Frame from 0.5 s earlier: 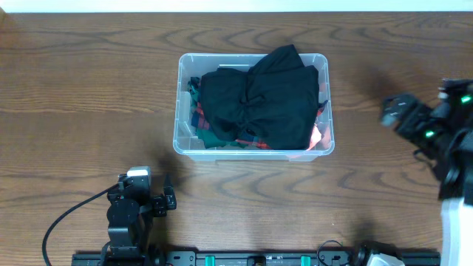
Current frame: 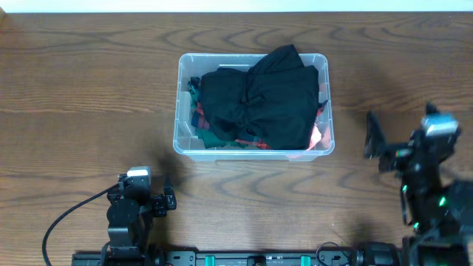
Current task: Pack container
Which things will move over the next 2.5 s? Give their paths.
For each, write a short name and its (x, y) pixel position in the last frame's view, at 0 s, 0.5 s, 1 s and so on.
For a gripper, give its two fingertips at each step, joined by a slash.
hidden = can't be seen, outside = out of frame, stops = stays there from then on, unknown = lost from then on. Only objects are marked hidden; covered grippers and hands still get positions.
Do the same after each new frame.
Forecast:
right gripper: (370, 112)/(429, 103) (355, 149)/(409, 141) (339, 155)/(384, 148) stops

